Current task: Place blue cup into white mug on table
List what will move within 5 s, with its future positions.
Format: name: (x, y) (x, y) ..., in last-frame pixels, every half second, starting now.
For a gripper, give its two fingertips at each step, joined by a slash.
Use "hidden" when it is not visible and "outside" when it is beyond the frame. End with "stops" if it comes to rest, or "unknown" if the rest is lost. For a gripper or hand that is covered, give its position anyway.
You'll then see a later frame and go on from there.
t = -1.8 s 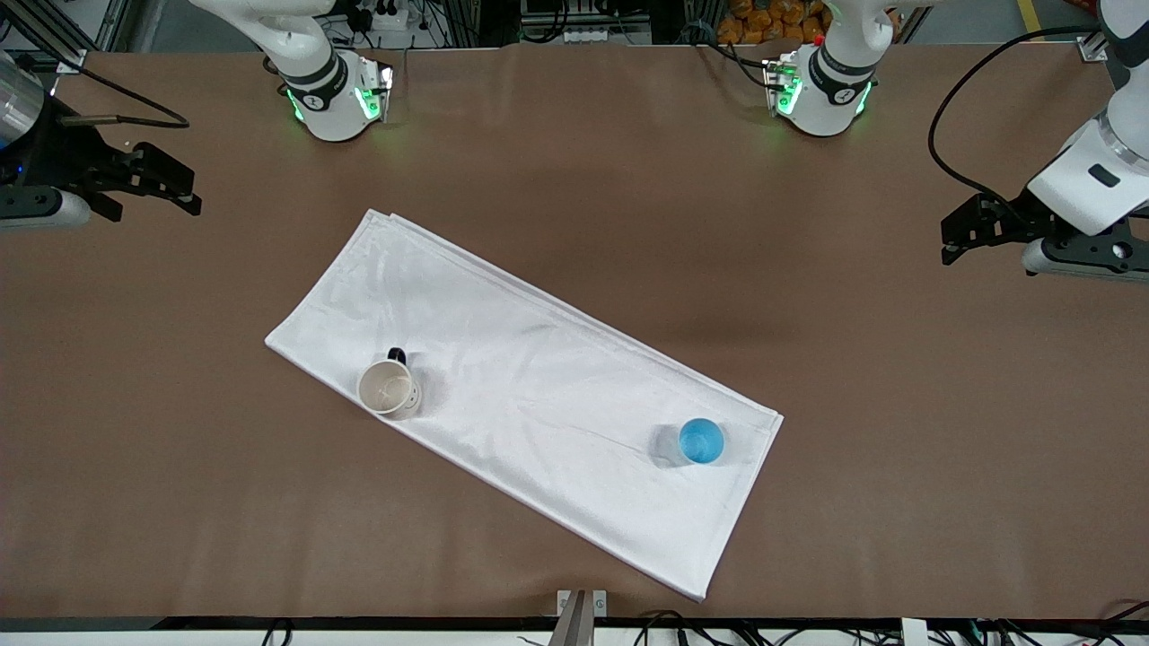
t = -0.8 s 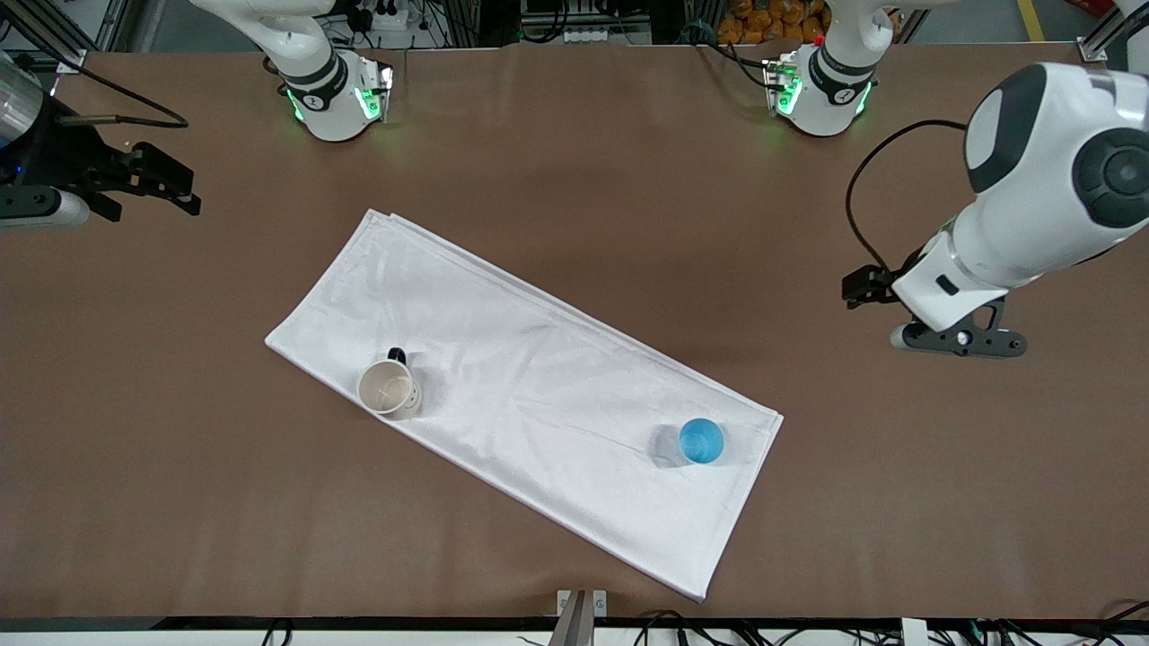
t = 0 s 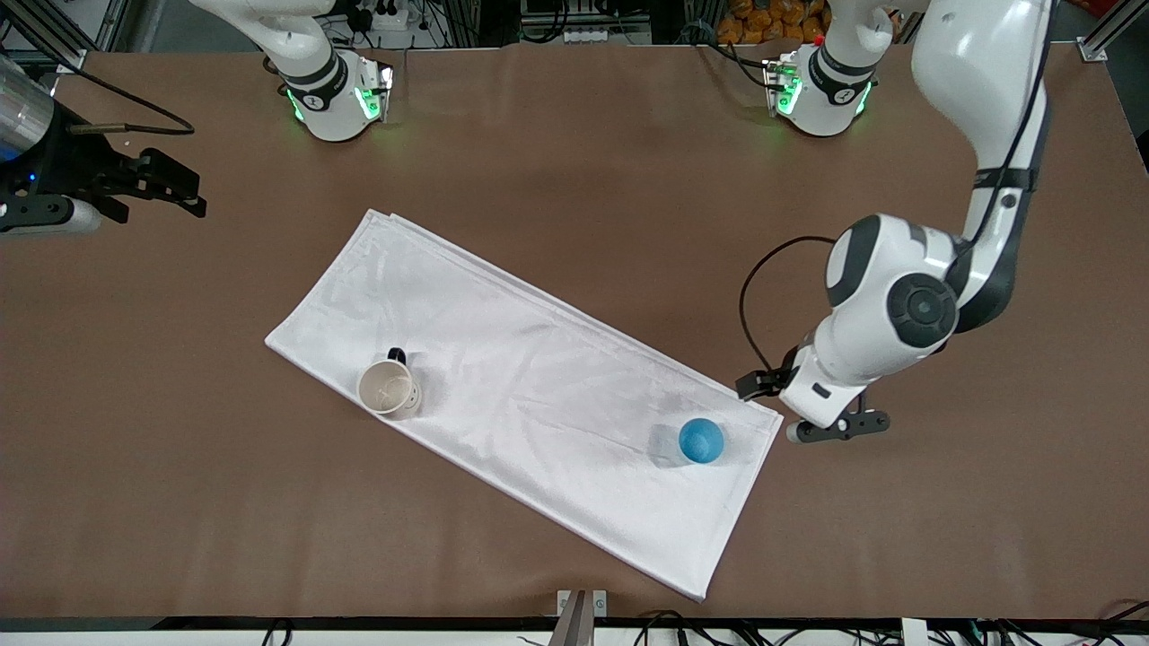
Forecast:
blue cup: (700, 441) (700, 441) (700, 441) (700, 441) (702, 445) (719, 441) (790, 409) (809, 375) (811, 360) (813, 351) (813, 347)
white mug with black handle: (390, 386) (390, 386) (390, 386) (390, 386) (390, 386) (390, 386) (390, 386) (390, 386) (390, 386) (396, 387) (439, 381)
robot's left gripper: (745, 397)/(797, 389) (734, 427)/(783, 418) (707, 439)/(754, 429) (701, 447)/(746, 437) (703, 445)/(717, 441) (730, 448)/(732, 448) (814, 411)/(816, 412) (828, 377)/(831, 377) (830, 361)/(832, 361) (832, 355)/(834, 355) (832, 352)/(834, 352)
robot's right gripper: (130, 215)/(201, 210) (130, 214)/(201, 209) (133, 217)/(204, 212) (142, 226)/(212, 220) (149, 234)/(219, 229) (204, 266)/(268, 259) (323, 315)/(377, 311) (357, 344)/(406, 341) (374, 356)/(411, 354) (388, 362)/(397, 361) (438, 354)/(448, 353)

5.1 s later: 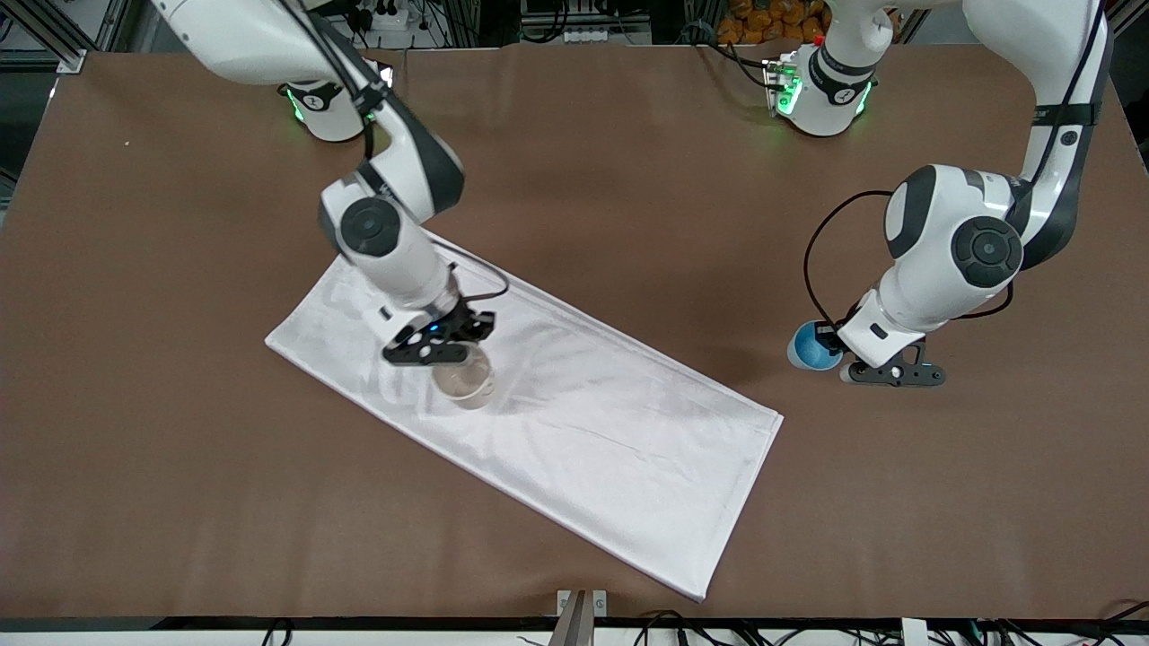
blue cup: (813, 346) (815, 346) (815, 343) (815, 342) (815, 341) (779, 328) (730, 293) (701, 272) (678, 255) (669, 258) (668, 270)
white mug with black handle: (463, 373) (592, 305) (653, 273) (660, 273) (667, 273) stops
robot's left gripper: (832, 351)/(834, 352) (832, 351)/(835, 351) (833, 348)/(835, 348) (833, 348)/(835, 348) (833, 348)/(835, 348) (805, 335)/(807, 335) (739, 294)/(742, 294) (695, 243)/(697, 243) (692, 250)/(694, 249) (688, 254)/(690, 254) (676, 268)/(699, 267)
robot's right gripper: (465, 343)/(475, 343) (589, 275)/(599, 274) (644, 246)/(653, 245) (655, 248)/(664, 246) (634, 239)/(668, 232) (609, 218)/(664, 210) (443, 219)/(511, 218) (270, 244)/(346, 242) (136, 252)/(214, 246) (78, 244)/(155, 236) (84, 247)/(158, 239)

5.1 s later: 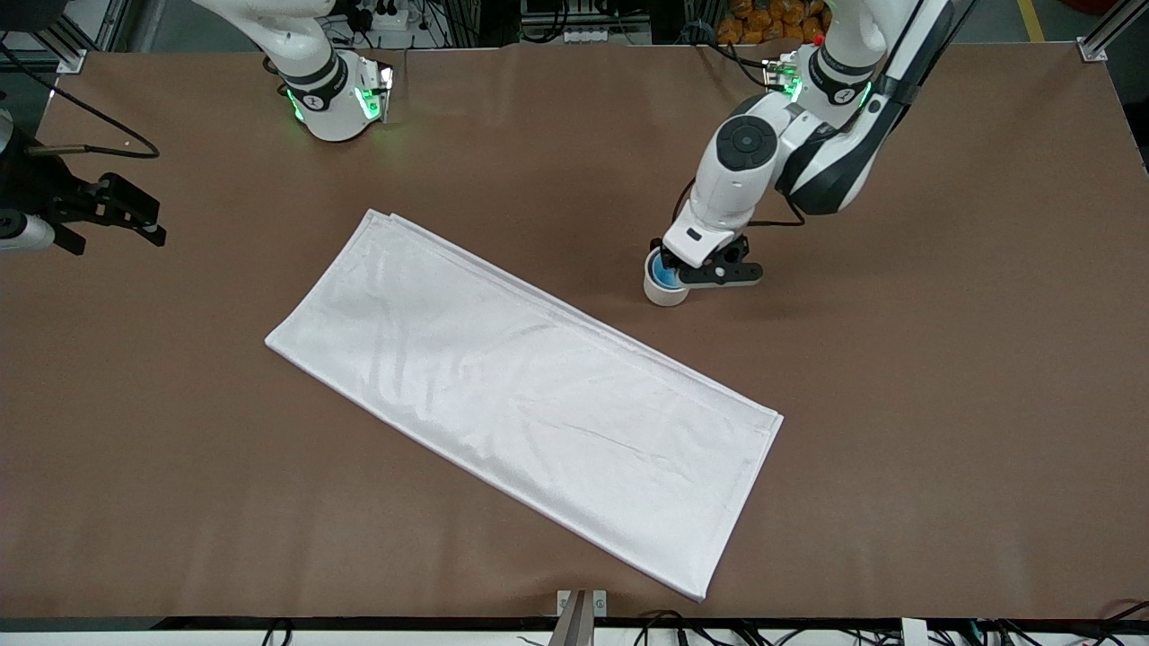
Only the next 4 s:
robot's left gripper: (676, 274)/(708, 272) (721, 325)/(775, 320) (751, 332)/(807, 326) (872, 311)/(932, 315) (902, 265)/(969, 271) (925, 249)/(1000, 254) stops

